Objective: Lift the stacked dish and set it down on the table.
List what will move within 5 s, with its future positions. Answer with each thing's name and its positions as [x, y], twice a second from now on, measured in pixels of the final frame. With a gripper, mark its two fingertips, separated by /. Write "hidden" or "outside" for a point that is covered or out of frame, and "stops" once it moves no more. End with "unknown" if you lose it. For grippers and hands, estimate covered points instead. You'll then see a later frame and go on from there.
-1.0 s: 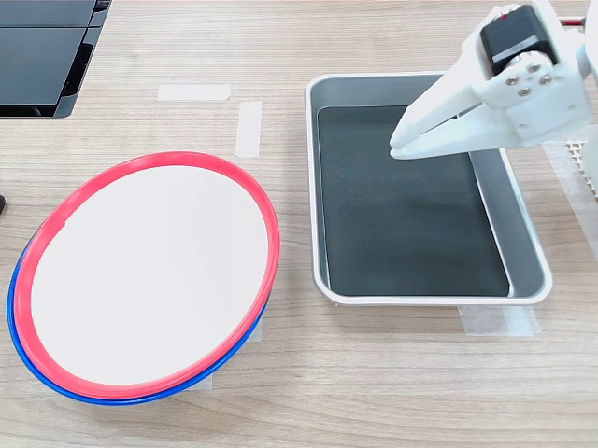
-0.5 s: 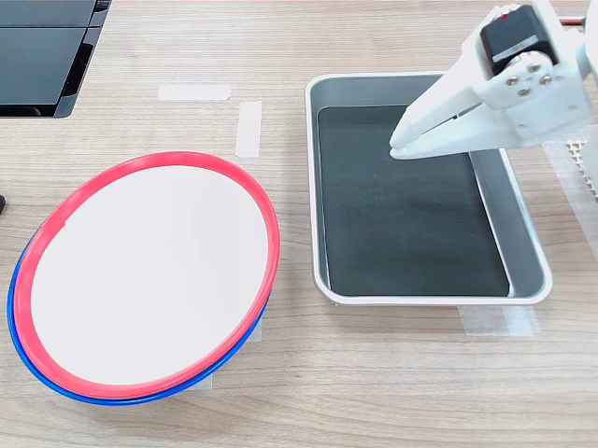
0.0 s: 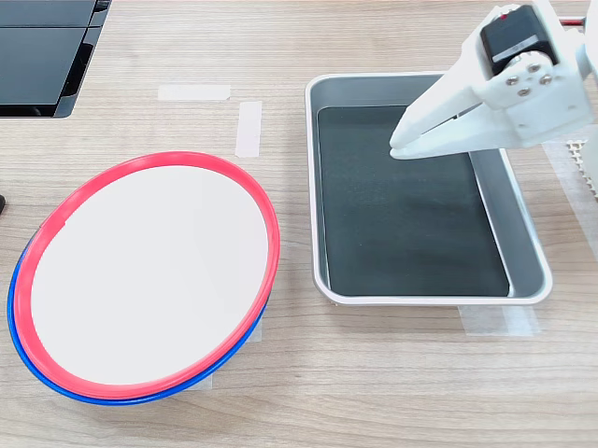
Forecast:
white bowl with red rim: [147, 274] [147, 274] [147, 274] [146, 274] [142, 274] [138, 256] [157, 180] [176, 105] [189, 89] [182, 91] [191, 95]
gripper: [367, 131]/[367, 131] [368, 136]/[368, 136] [321, 144]/[309, 109] [244, 215]/[232, 186] [217, 237]/[208, 218] [207, 240]/[207, 239] [166, 177]/[165, 176] [206, 45]/[206, 45] [235, 89]/[235, 88] [228, 94]/[228, 93] [258, 91]/[256, 75]

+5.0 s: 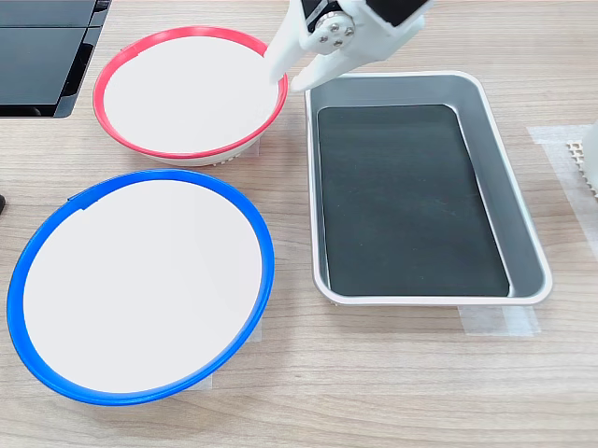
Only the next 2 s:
gripper: [258, 91]/[256, 75] [304, 69]/[304, 69] [354, 105]/[354, 105] [366, 124]/[366, 122] [366, 124]/[366, 124]

